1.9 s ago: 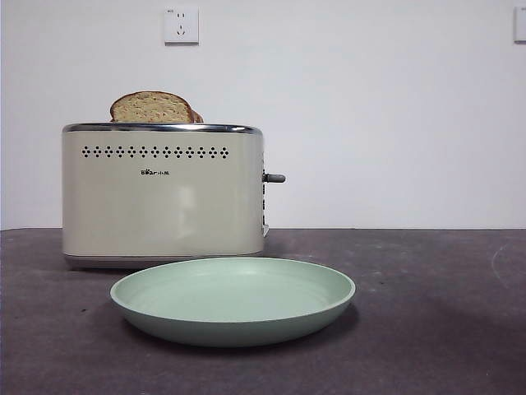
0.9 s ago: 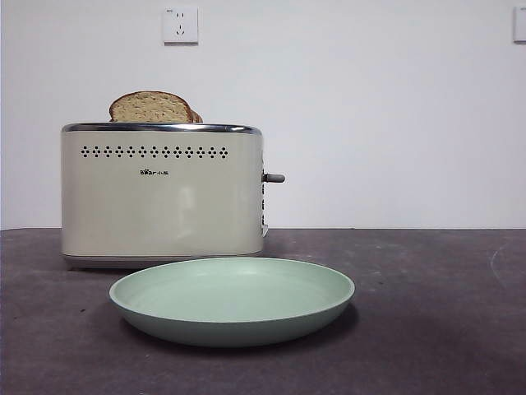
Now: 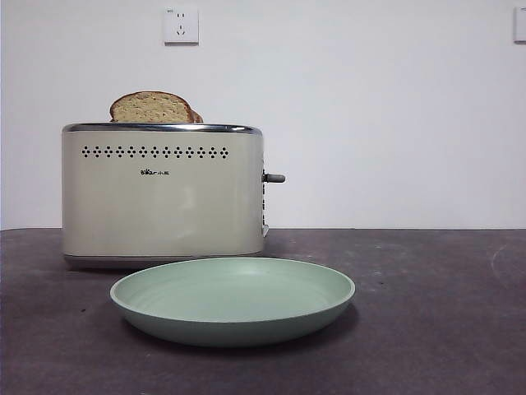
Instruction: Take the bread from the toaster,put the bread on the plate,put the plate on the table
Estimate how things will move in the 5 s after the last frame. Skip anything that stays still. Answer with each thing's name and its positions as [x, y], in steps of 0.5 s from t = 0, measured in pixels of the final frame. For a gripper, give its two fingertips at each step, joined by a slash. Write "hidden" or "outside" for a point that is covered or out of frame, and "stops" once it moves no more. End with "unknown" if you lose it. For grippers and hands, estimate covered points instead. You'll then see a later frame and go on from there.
slice of bread: [154, 143] [154, 143] [154, 143] [154, 143] [154, 143] [154, 143] [154, 143] [154, 136] [153, 94] [148, 35] hidden
left gripper: outside outside outside outside [147, 18]/[113, 30] [160, 63]/[127, 68] [164, 107]/[135, 106] [154, 109]/[149, 108] [150, 84]/[145, 82] outside outside

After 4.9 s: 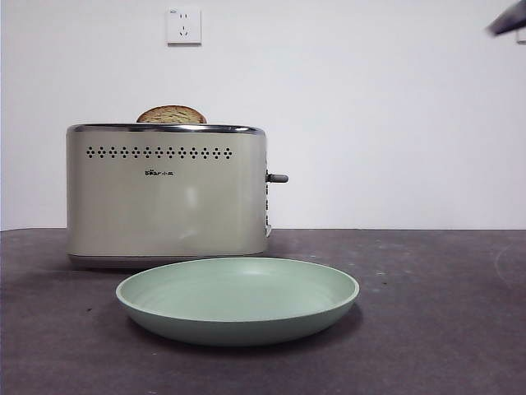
slice of bread: hidden hidden hidden [72, 9] [72, 3] [139, 2] [242, 82] [242, 95] [252, 111] [364, 156] [384, 280]
pale green plate: [238, 300] [241, 300] [241, 300] [241, 301] [247, 308] [244, 214] [226, 120] [230, 120] [244, 123] [367, 161] [389, 285]
left gripper: outside outside outside outside outside outside [216, 21]/[209, 23] [212, 45]/[199, 43] [208, 67]/[189, 62] outside outside
right gripper: [444, 0]/[488, 31] [365, 97]/[428, 165] [346, 190]/[397, 237] [329, 279]/[367, 305] [342, 295]/[349, 296] [340, 205]/[346, 206] [344, 121]/[351, 124] [347, 123]/[354, 126] [358, 126]/[365, 129] [450, 153]/[456, 154] [467, 274]/[477, 276]

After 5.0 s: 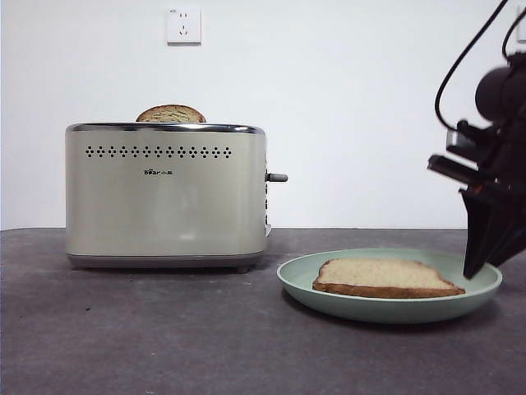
right gripper: [468, 277]/[476, 279] [457, 192]/[499, 210] [450, 137]/[513, 166] outside outside outside outside outside outside outside outside

